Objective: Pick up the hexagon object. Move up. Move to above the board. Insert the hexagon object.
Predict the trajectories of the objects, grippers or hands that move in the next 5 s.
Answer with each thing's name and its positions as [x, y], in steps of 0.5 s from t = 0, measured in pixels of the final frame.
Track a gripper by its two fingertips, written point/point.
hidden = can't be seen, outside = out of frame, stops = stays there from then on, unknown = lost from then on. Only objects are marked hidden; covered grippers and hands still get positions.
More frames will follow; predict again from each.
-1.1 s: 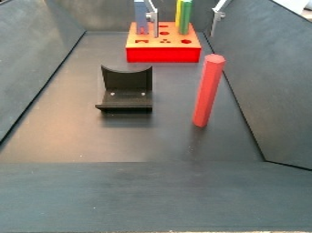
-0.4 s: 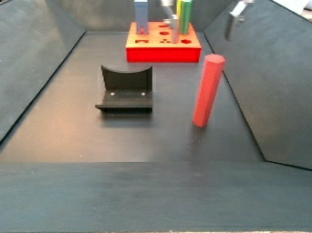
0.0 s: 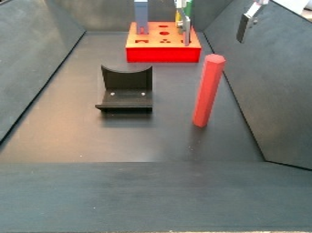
red hexagonal peg: [208, 90] [208, 90] [208, 90] [208, 90] [208, 90] [207, 90] [208, 89] [209, 81] [211, 61] [213, 33] [213, 14]
gripper: [189, 43]/[236, 41] [189, 51]/[237, 48] [189, 60]/[235, 57] [185, 78]/[230, 76] [187, 81]/[231, 79] [199, 81]/[219, 80] [199, 80]/[219, 79] [199, 74]/[219, 73] [203, 50]/[225, 50] [204, 14]/[227, 14] outside

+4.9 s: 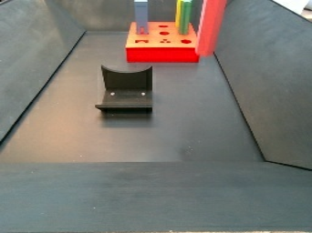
red hexagonal peg: [214, 16] [213, 8] [196, 3] hidden hidden [188, 5] [188, 11] [188, 15] [191, 18] stops
gripper: outside outside outside outside outside outside outside outside [187, 1]/[199, 1] [185, 3]/[198, 3] [185, 4]/[197, 4]

